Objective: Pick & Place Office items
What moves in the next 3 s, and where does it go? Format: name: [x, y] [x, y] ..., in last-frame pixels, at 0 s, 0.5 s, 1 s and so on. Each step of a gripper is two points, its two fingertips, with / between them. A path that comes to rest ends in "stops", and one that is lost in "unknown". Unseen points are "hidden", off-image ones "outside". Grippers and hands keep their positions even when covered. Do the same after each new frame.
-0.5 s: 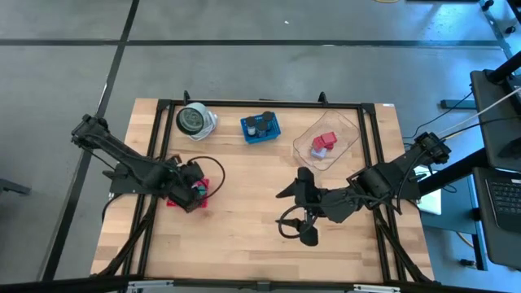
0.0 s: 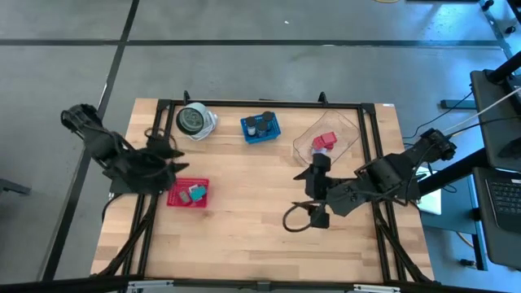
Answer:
robot's left gripper: [185, 156]/[190, 165] [172, 129]/[177, 138] [173, 132]/[178, 140] [184, 146]/[189, 154] [195, 161]/[199, 170] [202, 173]/[204, 182] [202, 172]/[204, 181]
robot's right gripper: [291, 202]/[293, 179] [309, 182]/[314, 161] [315, 180]/[320, 162] [316, 177]/[322, 161] [317, 177]/[322, 163] stops

